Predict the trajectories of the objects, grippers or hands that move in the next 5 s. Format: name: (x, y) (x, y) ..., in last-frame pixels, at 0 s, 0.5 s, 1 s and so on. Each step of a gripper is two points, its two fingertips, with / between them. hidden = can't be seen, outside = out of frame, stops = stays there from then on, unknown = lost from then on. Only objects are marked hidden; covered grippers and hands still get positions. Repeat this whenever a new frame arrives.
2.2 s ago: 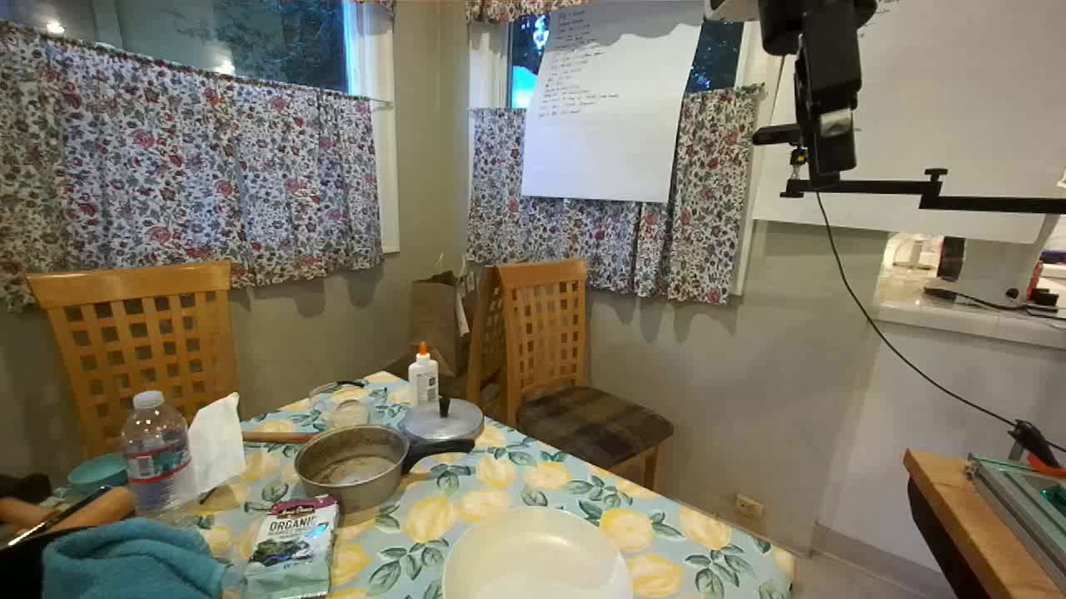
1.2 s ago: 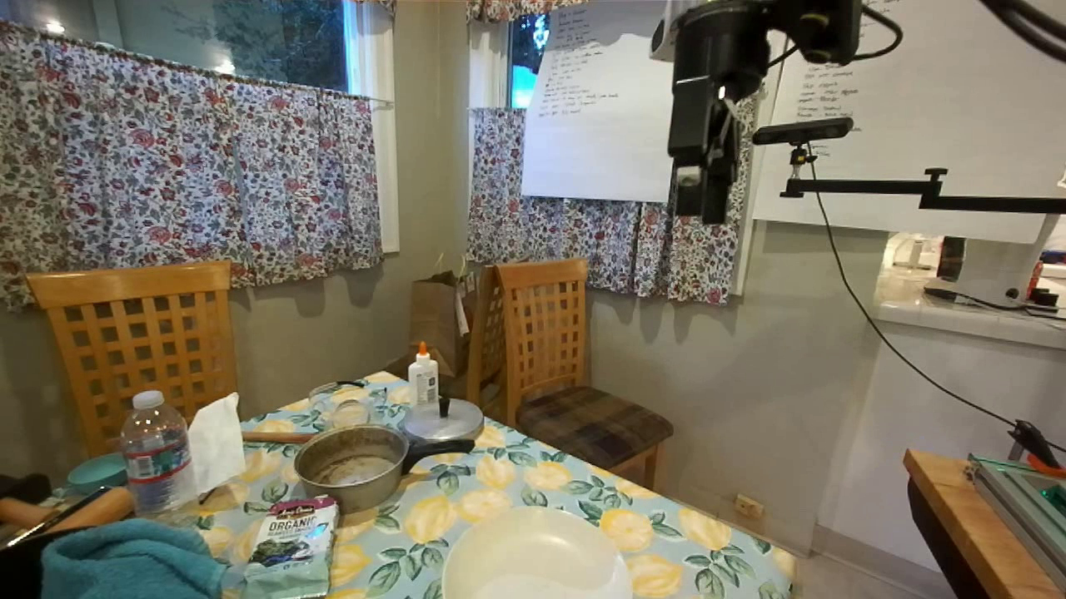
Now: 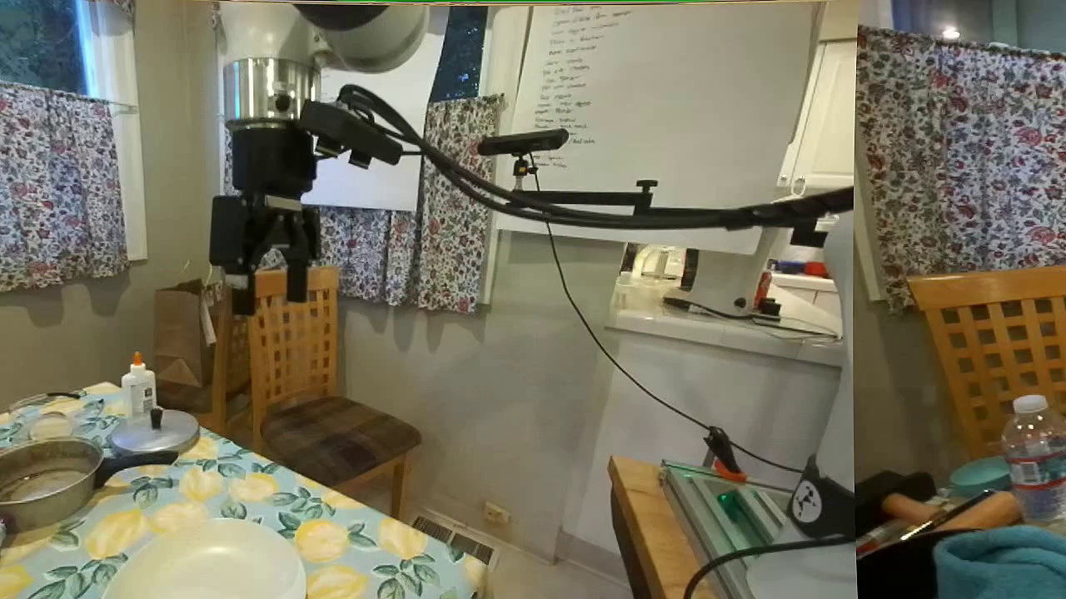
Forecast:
white plate: (205, 577) (536, 571) stops
metal saucepan with black handle: (53, 481) (361, 466) stops
gripper: (623, 292)/(595, 304) (620, 293)/(592, 306) (560, 314)/(532, 335) (504, 352)/(467, 376) (497, 359)/(458, 385) (483, 370)/(435, 391) (450, 404)/(396, 428) (416, 436)/(357, 463) (398, 483)/(339, 519) (389, 507)/(333, 549) (376, 520)/(321, 568)

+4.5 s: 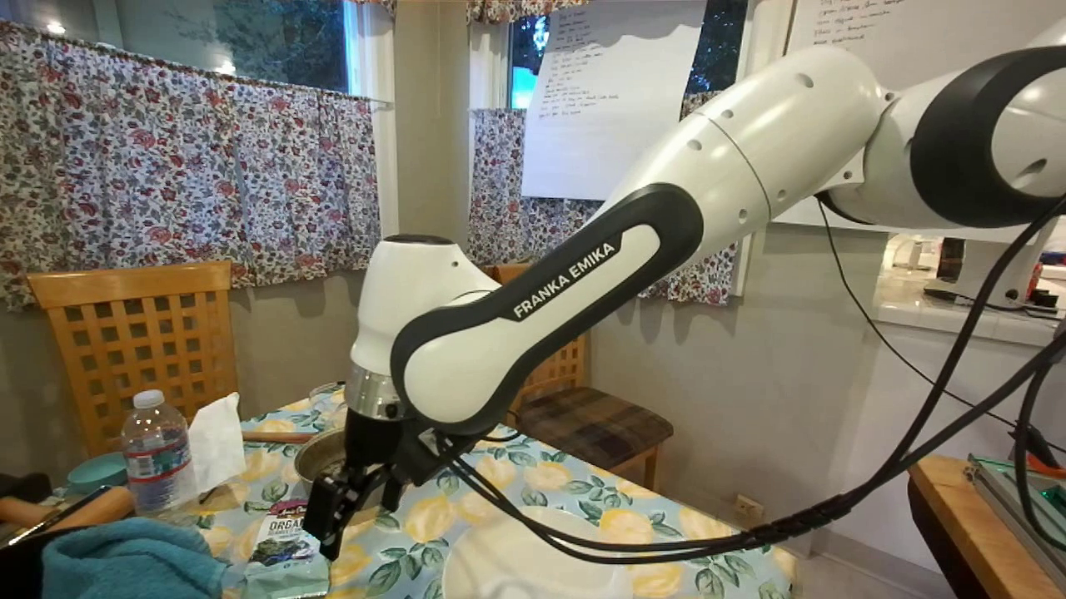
organic seaweed snack packet: (291, 547) (291, 547) (291, 547) (291, 547) (291, 547) (291, 547) (289, 546) (287, 543) (290, 535) (291, 536) (314, 550)
gripper: (388, 508)/(332, 551) (376, 521)/(320, 568) (374, 502)/(321, 545) (378, 525)/(328, 573) (373, 536)/(325, 586) (354, 544)/(302, 594) (327, 558)/(298, 584) (317, 568)/(316, 568) (325, 548)/(324, 548) (325, 540)/(324, 541) (346, 559)/(346, 560)

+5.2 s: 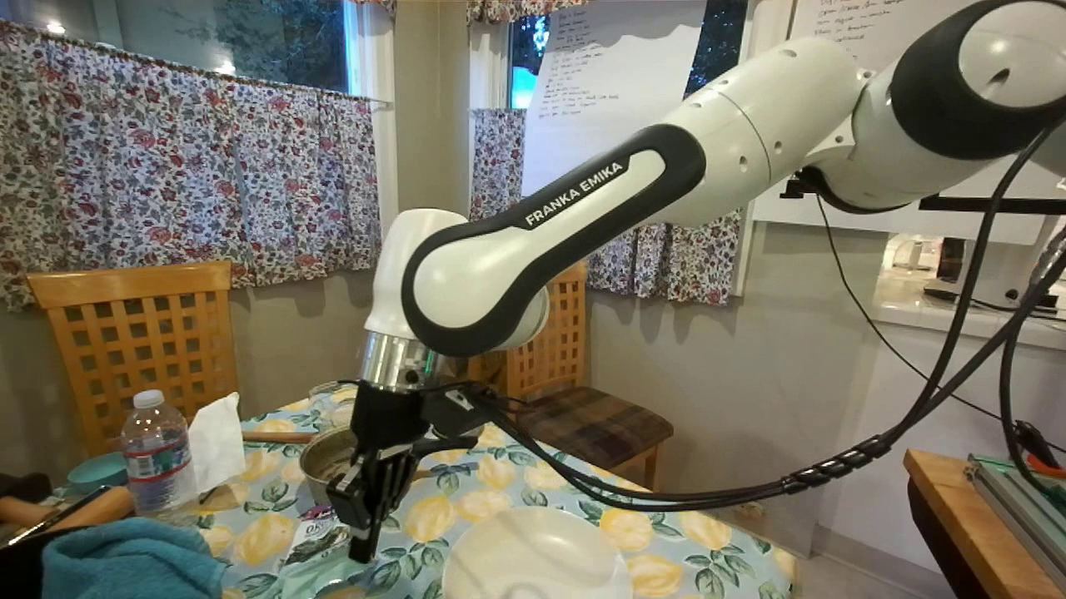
organic seaweed snack packet: (328, 557) (382, 558) (437, 559) (480, 559) (501, 560) (515, 561) stops
gripper: (364, 556)/(363, 557) (404, 578)/(403, 578) outside (498, 585)/(497, 585) (517, 581)/(516, 582) (539, 588)/(522, 597) (553, 565)/(504, 590) (529, 507)/(477, 540) (485, 491)/(448, 536) (451, 525)/(425, 581) (423, 548)/outside

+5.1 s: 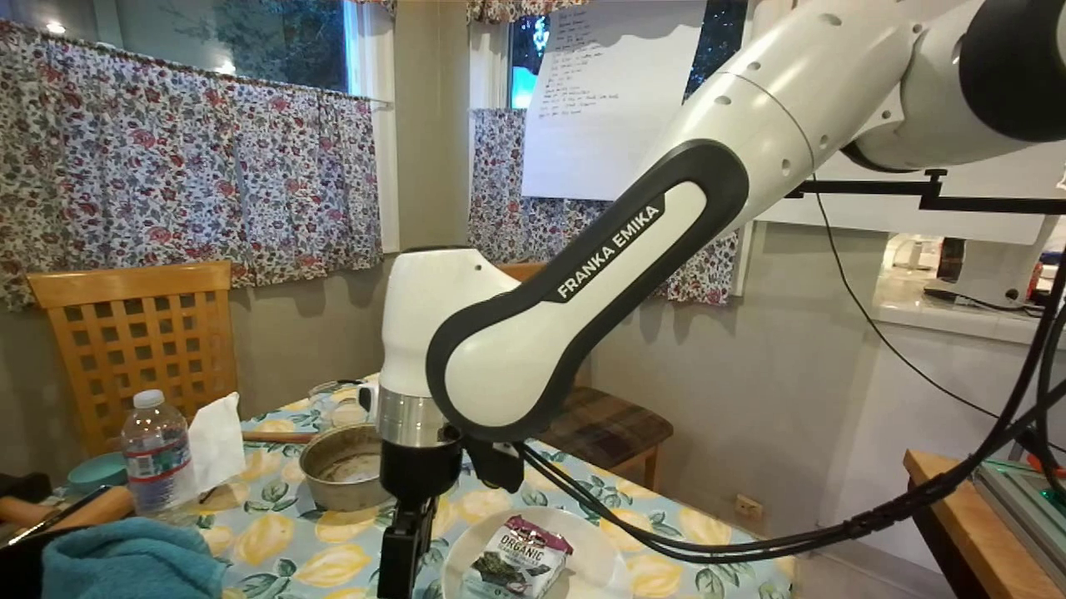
gripper: (420, 550)/outside (403, 578)/outside outside outside outside outside outside outside outside outside (375, 578)/(367, 588)

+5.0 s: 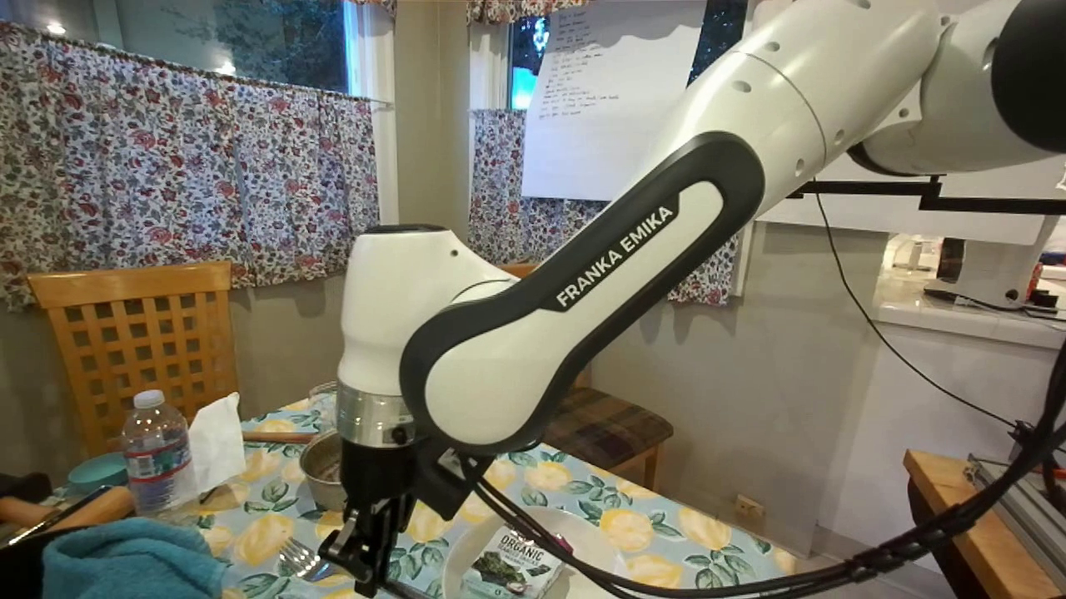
metal fork: (358, 577) (417, 568) (451, 546) (510, 535) (552, 527) (580, 521) (603, 516) (609, 506) (615, 511) (617, 523) (606, 531)
gripper: (375, 578)/(367, 588) (427, 574)/(418, 582) (456, 551)/(447, 557) (511, 535)/(503, 539) (552, 529)/(544, 534) (579, 523)/(573, 528) (603, 517)/(597, 522) (608, 506)/(603, 510) (615, 512)/(610, 516) (618, 523)/(613, 527) (607, 522)/(597, 529)

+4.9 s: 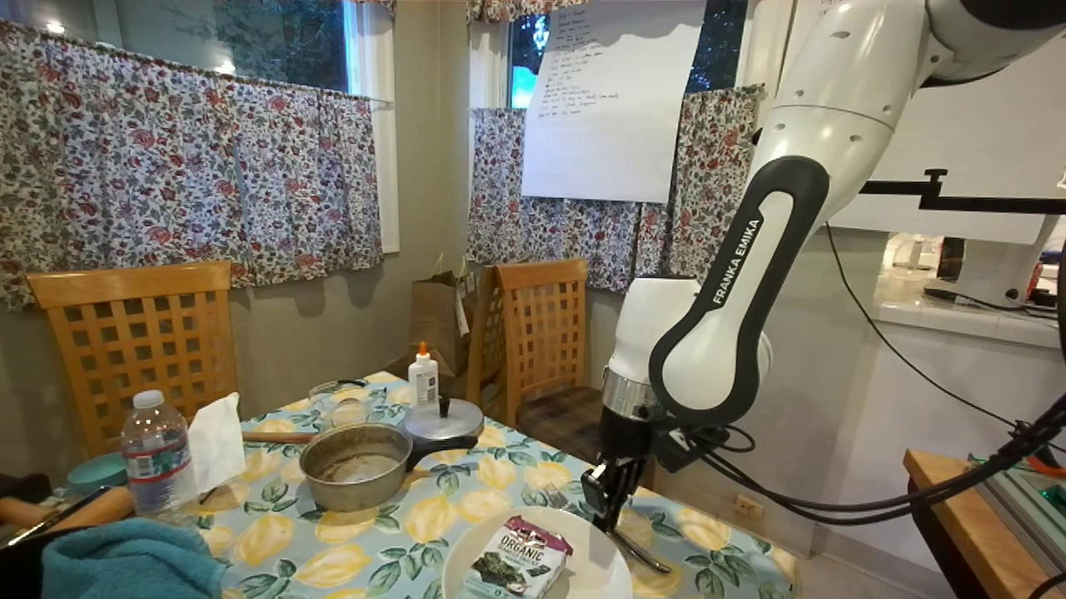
gripper: (608, 523)/(600, 529) (610, 509)/(583, 526) (610, 473)/(574, 497) (571, 432)/(535, 453) (507, 420)/(472, 445) (463, 463)/(429, 496) (456, 469)/(422, 503) (447, 476)/(423, 522) (417, 487)/(403, 539) (390, 520)/(377, 579) (378, 553)/outside

